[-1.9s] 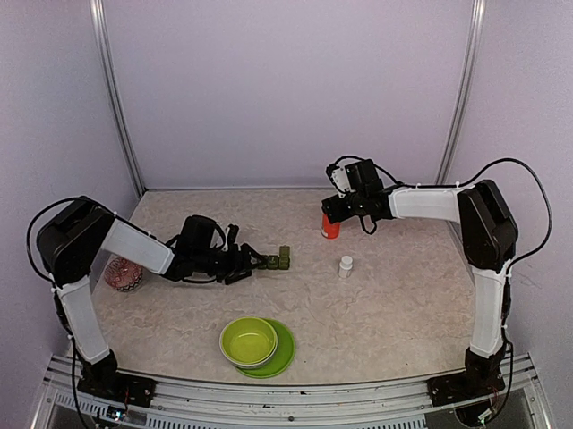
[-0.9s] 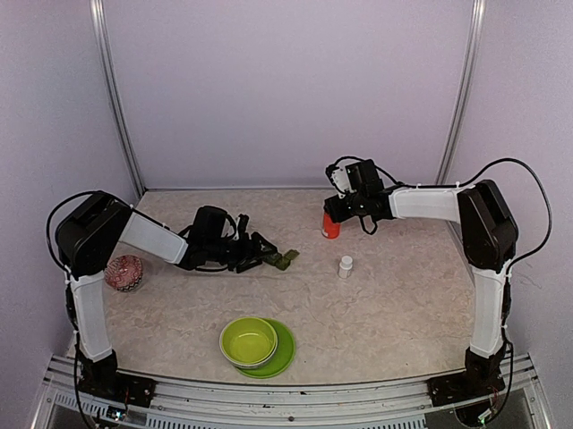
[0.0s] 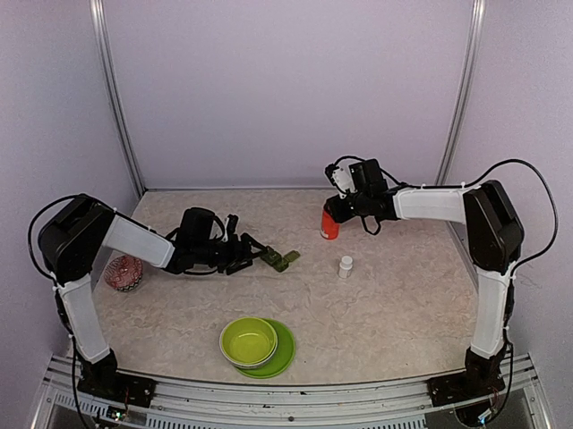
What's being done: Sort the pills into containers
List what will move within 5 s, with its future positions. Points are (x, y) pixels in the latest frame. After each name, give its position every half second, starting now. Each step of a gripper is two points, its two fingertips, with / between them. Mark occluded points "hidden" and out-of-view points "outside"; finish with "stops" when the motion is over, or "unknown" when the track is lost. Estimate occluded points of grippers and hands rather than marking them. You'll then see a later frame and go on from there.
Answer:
red pill bottle: (330, 224) (330, 224) (330, 224) (332, 225) (334, 225) (323, 238) (311, 267) (304, 281) stops
red bottle cap: hidden (330, 209) hidden hidden (334, 209) (324, 222) (310, 249) (303, 264) (303, 266) stops
robot's left gripper: (252, 261)/(266, 251) (250, 262)/(264, 251) (246, 265)/(265, 252) (242, 262)/(260, 248) (239, 259)/(257, 246) (233, 254)/(252, 242) (232, 248)/(250, 237) (230, 255)/(249, 245) (234, 253)/(253, 246) (251, 239)/(272, 240) (284, 238)/(309, 251)
robot's right gripper: (326, 209)/(339, 202) (324, 214)/(343, 204) (321, 202)/(344, 192) (325, 211)/(341, 205) (329, 214)/(342, 207) (316, 221)/(328, 209) (303, 259)/(312, 244) (295, 275)/(304, 260) (292, 282)/(304, 259) (295, 274)/(314, 245) (336, 241)/(365, 226)

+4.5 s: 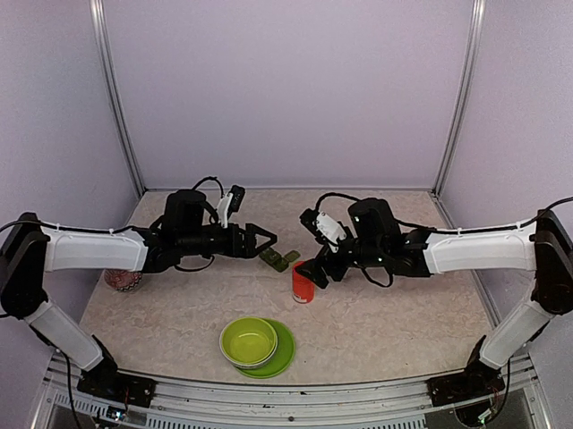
red pill bottle: (304, 284) (304, 284) (304, 284) (304, 284) (304, 284) (304, 284) (304, 284) (304, 285) (293, 282) (292, 274) (297, 260)
red bottle cap: (304, 268) (304, 268) (304, 268) (304, 268) (304, 268) (304, 268) (304, 268) (304, 268) (291, 265) (283, 257) (278, 243)
robot's left gripper: (254, 237)/(275, 239) (287, 241)/(313, 255) (294, 261)/(319, 278) (298, 265)/(315, 276) (299, 265)/(315, 275) (298, 264)/(316, 276) (298, 265)/(316, 277) (300, 267)/(315, 277) (289, 267)/(304, 277) (281, 250)/(293, 261) (279, 240)/(287, 253)
robot's right gripper: (297, 269)/(318, 240) (339, 239)/(369, 225) (346, 238)/(377, 226) (346, 239)/(377, 227) (347, 238)/(378, 227) (346, 238)/(377, 227) (346, 240)/(377, 228) (346, 239)/(377, 228) (339, 242)/(368, 229) (324, 260)/(338, 238) (327, 267)/(325, 239)

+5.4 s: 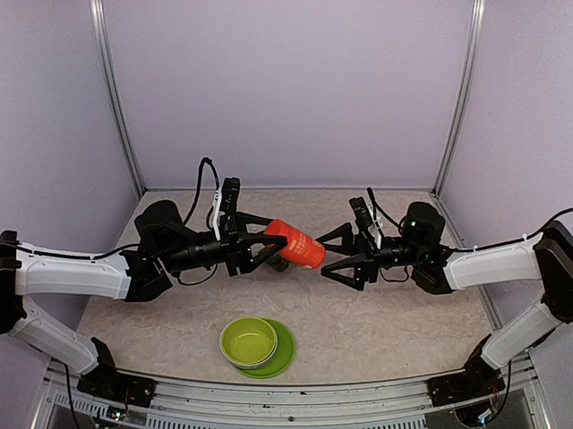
red pill bottle: (300, 248) (304, 245) (304, 247) (304, 248) (304, 243) (303, 244) (301, 245) (303, 240) (305, 234) (307, 232) (305, 243)
red bottle cap: (276, 232) (279, 230) (279, 232) (278, 232) (280, 227) (278, 227) (277, 229) (280, 223) (282, 218) (284, 216) (280, 227)
robot's left gripper: (279, 225)/(284, 239) (283, 224)/(289, 238) (282, 226)/(288, 240) (282, 225)/(287, 239) (282, 225)/(288, 237) (281, 221)/(289, 223) (274, 217)/(287, 221) (282, 222)/(291, 231) (279, 225)/(290, 234) (275, 228)/(284, 239) (260, 214)/(270, 224)
robot's right gripper: (322, 272)/(315, 244) (309, 270)/(300, 246) (301, 265)/(295, 249) (294, 266)/(288, 249) (294, 263)/(289, 249) (291, 254)/(295, 237) (287, 263)/(290, 248) (283, 261)/(287, 247) (284, 256)/(290, 243) (296, 241)/(305, 229) (293, 255)/(297, 241)

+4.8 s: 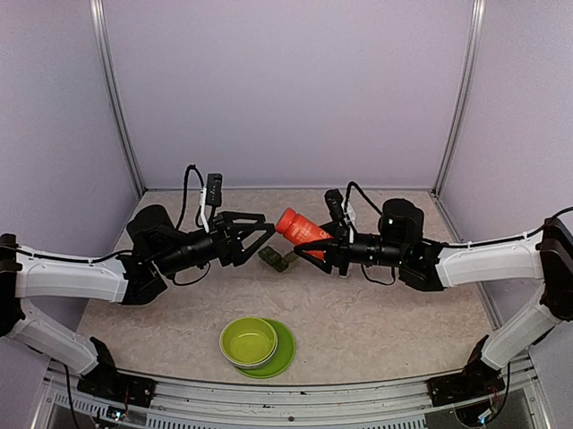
red pill bottle: (310, 237) (298, 251) (295, 253) (302, 243) (303, 244) (304, 245) (305, 248) (306, 251) (305, 251) (303, 250) (300, 250)
red bottle cap: (286, 221) (273, 236) (270, 238) (277, 226) (279, 228) (279, 229) (280, 232) (281, 236) (280, 236) (278, 234) (275, 234)
robot's left gripper: (263, 217)/(273, 227) (272, 221)/(281, 231) (282, 224)/(291, 236) (282, 224)/(291, 236) (280, 224)/(289, 235) (278, 228)/(283, 234) (278, 233)/(284, 236) (276, 238)/(284, 236) (264, 227)/(280, 222) (277, 224)/(288, 229) (284, 229)/(294, 239)
robot's right gripper: (296, 249)/(302, 236) (287, 266)/(289, 251) (284, 265)/(288, 250) (289, 256)/(294, 241) (291, 255)/(296, 240) (293, 258)/(297, 243) (295, 262)/(300, 246) (294, 264)/(300, 247) (298, 259)/(303, 243) (292, 265)/(294, 249) (290, 262)/(293, 247)

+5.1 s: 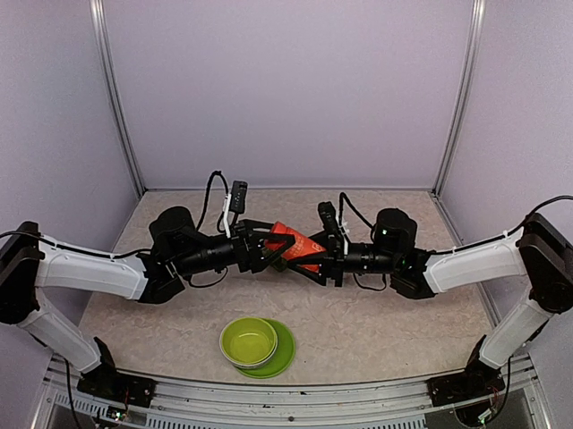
robot's left gripper: (284, 229)/(293, 239) (279, 232)/(288, 241) (277, 235)/(283, 239) (276, 239)/(282, 242) (273, 237)/(283, 235) (268, 219)/(279, 222) (280, 223)/(285, 235) (280, 225)/(285, 236) (277, 230)/(282, 240) (272, 234)/(277, 242) (272, 234)/(276, 240)
robot's right gripper: (289, 262)/(293, 247) (290, 259)/(294, 244) (291, 261)/(295, 245) (292, 264)/(296, 248) (294, 262)/(299, 245) (293, 264)/(296, 247) (284, 271)/(284, 256) (283, 270)/(284, 255) (286, 266)/(288, 250) (289, 259)/(291, 244) (289, 258)/(292, 243)

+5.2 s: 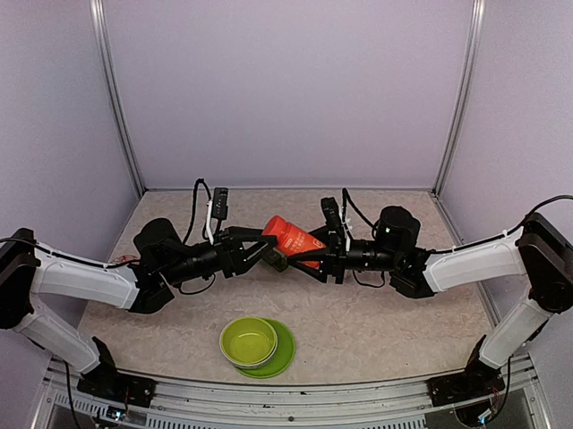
red pill bottle: (300, 245) (301, 246) (301, 246) (302, 247) (303, 247) (307, 247) (310, 247) (313, 247) stops
red bottle cap: (274, 228) (274, 229) (274, 230) (275, 231) (267, 223) (257, 224) (248, 245) (240, 266) (236, 274) stops
robot's left gripper: (271, 233)/(275, 239) (271, 231)/(276, 240) (273, 228)/(279, 239) (275, 228)/(282, 235) (271, 225)/(277, 231) (246, 220)/(257, 222) (227, 247)/(241, 247) (228, 273)/(243, 272) (227, 274)/(244, 274) (223, 268)/(251, 269) (239, 229)/(265, 235)
robot's right gripper: (289, 258)/(292, 242) (290, 259)/(293, 243) (290, 260)/(293, 244) (291, 261)/(293, 245) (292, 260)/(295, 244) (300, 260)/(304, 245) (302, 262)/(306, 247) (304, 260)/(308, 246) (306, 258)/(310, 244) (307, 257)/(313, 244) (306, 259)/(314, 248)

